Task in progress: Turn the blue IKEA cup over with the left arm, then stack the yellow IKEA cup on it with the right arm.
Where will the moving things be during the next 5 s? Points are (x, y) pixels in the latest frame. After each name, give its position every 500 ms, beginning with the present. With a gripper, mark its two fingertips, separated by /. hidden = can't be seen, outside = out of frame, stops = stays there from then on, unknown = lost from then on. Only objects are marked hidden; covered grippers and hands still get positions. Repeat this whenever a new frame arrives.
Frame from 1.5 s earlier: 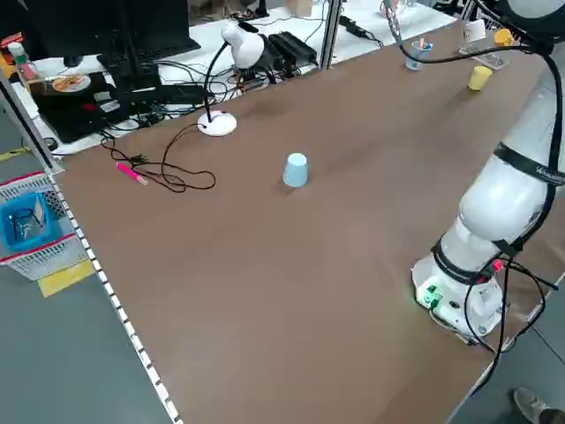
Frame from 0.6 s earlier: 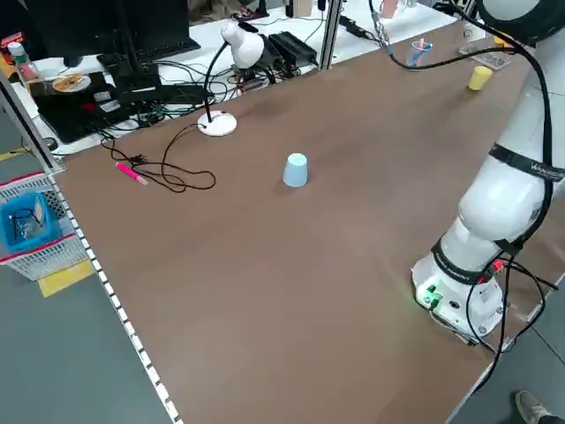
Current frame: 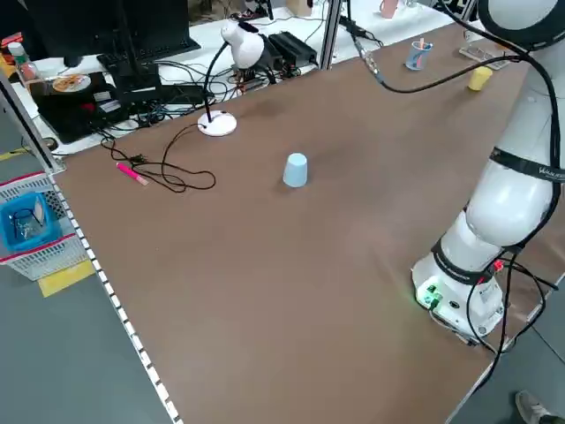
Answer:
left gripper: outside outside (284, 51)/(269, 35) (281, 81)/(266, 64) (278, 118)/(263, 101) (276, 151)/(261, 133) (284, 164)/(269, 146) (290, 169)/(274, 151) (296, 172)/(280, 154) (301, 175)/(285, 157) (305, 175)/(289, 158)

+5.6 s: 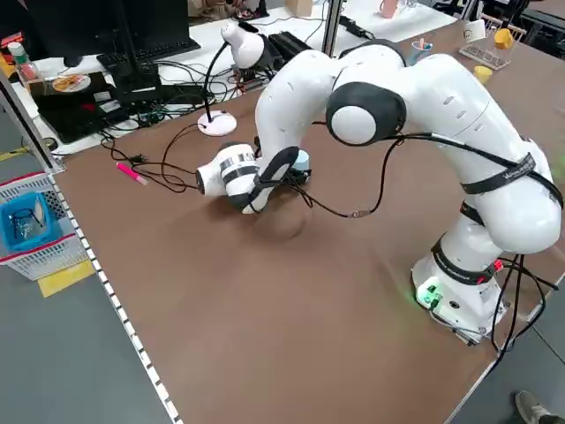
light blue plastic cup: (298, 167) (298, 155) (305, 130) (312, 106) (324, 88) (342, 80) (359, 72) (385, 81) (397, 93) (407, 105) (416, 117)
left gripper: (310, 173)/(294, 159) (309, 161)/(294, 147) (316, 136)/(302, 122) (324, 112)/(310, 98) (334, 95)/(321, 79) (350, 89)/(339, 71) (365, 83)/(357, 62) (388, 93)/(383, 71) (398, 103)/(397, 81) (404, 113)/(408, 93) (410, 123)/(418, 104)
right gripper: (496, 26)/(508, 27) (497, 31)/(508, 31) (492, 42)/(502, 42) (486, 53)/(496, 54) (482, 61)/(492, 62) (481, 65)/(490, 65) (480, 70)/(488, 68) (479, 71)/(487, 70) (480, 69)/(487, 69) (481, 66)/(487, 68) (482, 64)/(487, 66)

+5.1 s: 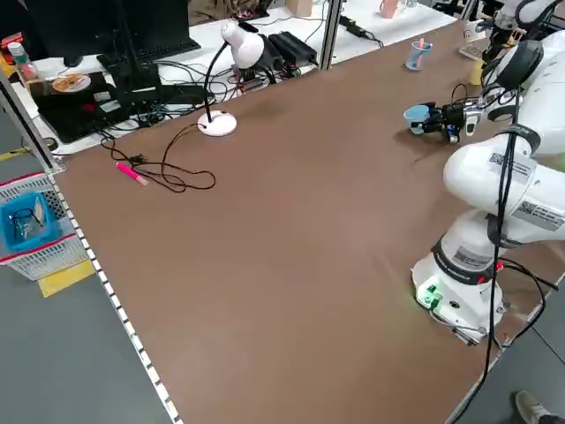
yellow plastic cup: (478, 73) (479, 68) (479, 62) (477, 58) (473, 57) (468, 56) (459, 53) (448, 50) (440, 55) (433, 72) (430, 85)
left gripper: (411, 125)/(420, 106) (415, 122)/(419, 103) (418, 118)/(418, 100) (415, 109)/(411, 90) (404, 91)/(396, 69) (392, 72)/(382, 48) outside outside outside outside outside
right gripper: (482, 64)/(487, 65) (482, 58)/(487, 60) (482, 53)/(487, 54) (480, 50)/(486, 51) (476, 48)/(482, 49) (472, 47)/(478, 48) (463, 44)/(469, 45) (454, 40)/(459, 41) (445, 45)/(450, 46) (438, 61)/(443, 63) (435, 75)/(439, 76)

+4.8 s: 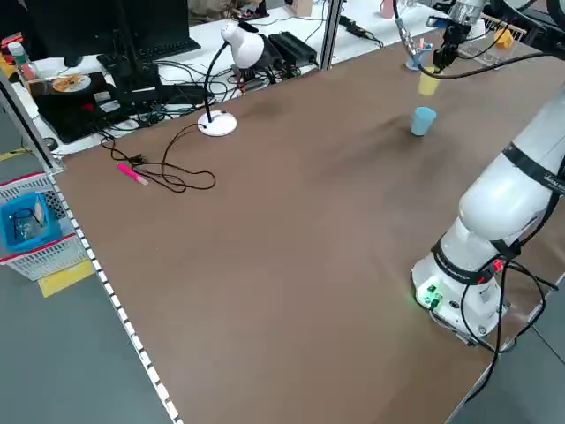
yellow plastic cup: (429, 82) (430, 89) (432, 96) (432, 101) (429, 102) (427, 105) (426, 111) (425, 117) stops
right gripper: (434, 72)/(439, 73) (436, 79)/(440, 80) (437, 87)/(442, 88) (437, 93)/(442, 93) (434, 94)/(440, 94) (432, 94)/(438, 94) (428, 86)/(439, 84) (424, 79)/(440, 75) (429, 54)/(442, 52) outside outside

